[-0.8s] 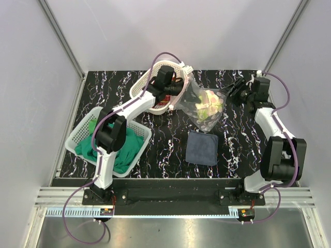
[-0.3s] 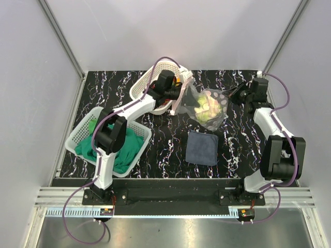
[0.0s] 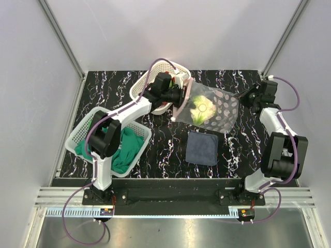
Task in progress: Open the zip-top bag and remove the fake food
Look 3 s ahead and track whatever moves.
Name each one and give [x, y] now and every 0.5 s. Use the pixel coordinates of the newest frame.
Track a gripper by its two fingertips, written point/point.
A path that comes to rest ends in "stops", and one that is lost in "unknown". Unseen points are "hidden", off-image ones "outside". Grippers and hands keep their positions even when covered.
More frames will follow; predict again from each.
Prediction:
clear dotted zip-top bag: [207, 106] [217, 112] [221, 113] [224, 114] [226, 111] stops
fake cauliflower with green leaves: [203, 109] [192, 103] [176, 96] [163, 91] [161, 94] [155, 95] [153, 96]
robot's left gripper: [195, 106]/[195, 106] [185, 101]/[185, 101] [169, 97]/[169, 96] [157, 89]/[157, 89] [152, 87]/[156, 86] [139, 87]/[150, 85] [164, 120]/[175, 123]
robot's right gripper: [235, 96]/[235, 96] [247, 100]/[247, 100] [251, 105]/[251, 105] [255, 103]/[255, 103] [255, 90]/[264, 96] [236, 84]/[252, 90] [205, 108]/[221, 111]

